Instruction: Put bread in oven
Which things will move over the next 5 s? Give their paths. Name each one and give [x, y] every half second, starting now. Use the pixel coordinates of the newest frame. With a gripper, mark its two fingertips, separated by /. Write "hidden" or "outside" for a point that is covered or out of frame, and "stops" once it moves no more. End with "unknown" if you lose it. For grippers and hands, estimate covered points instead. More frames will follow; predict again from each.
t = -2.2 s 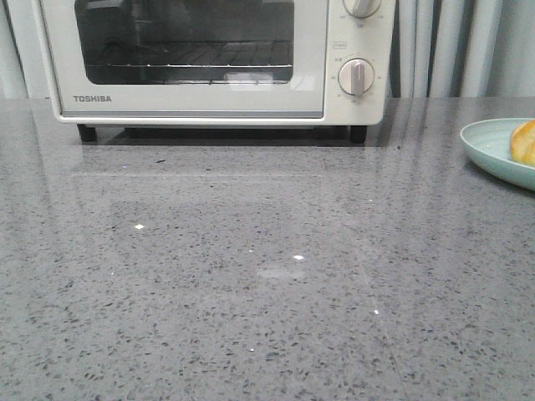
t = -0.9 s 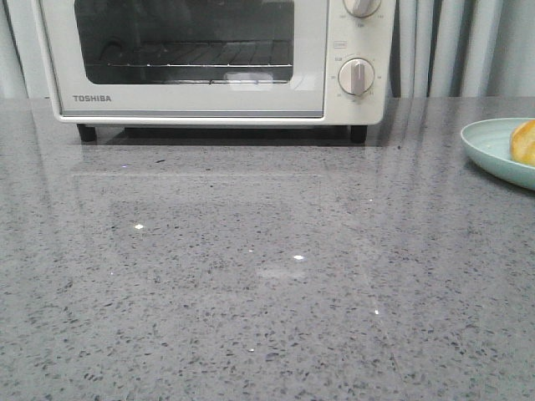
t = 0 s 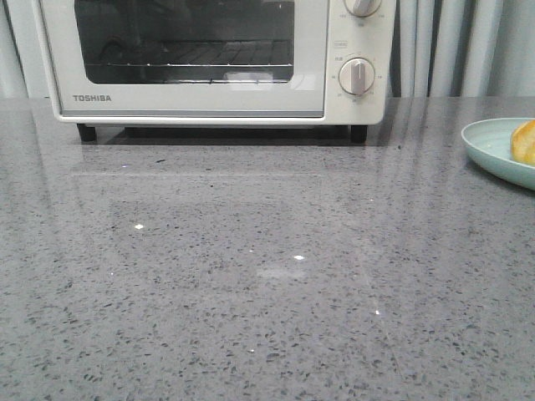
oven door with glass window: [187, 53] [187, 53] [187, 53] [187, 53] [187, 53] [187, 53] [187, 53] [182, 54] [174, 110] [171, 147] [171, 147]

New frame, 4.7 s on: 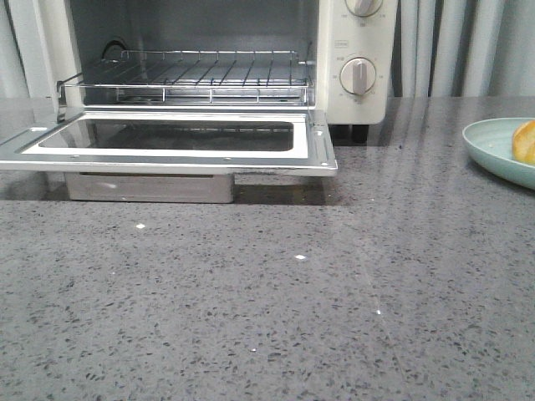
golden croissant bread: [527, 143] [527, 143] [527, 143] [527, 143] [528, 142] [517, 115] [486, 51] [358, 27] hidden [199, 17] [218, 12]
right gripper: outside outside [532, 104]/[533, 100] [529, 126]/[533, 121] [527, 140]/[533, 134] outside [450, 3]/[468, 0] outside outside [184, 1]/[199, 0] outside

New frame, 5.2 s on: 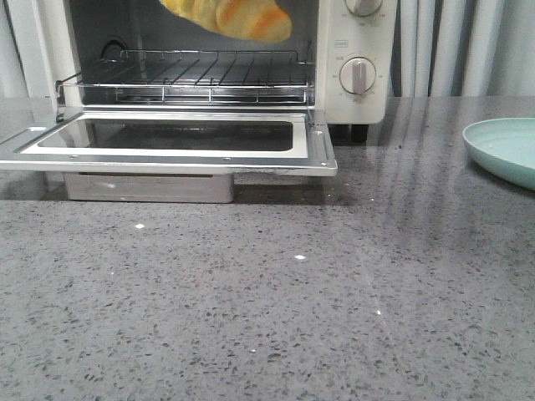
golden croissant bread: [226, 10] [208, 34] [210, 46] [218, 50] [225, 53] stops
right gripper: outside [195, 21]/[205, 15] [188, 26]/[205, 18] [181, 18]/[210, 8] [175, 12]/[213, 0] outside outside outside outside outside outside

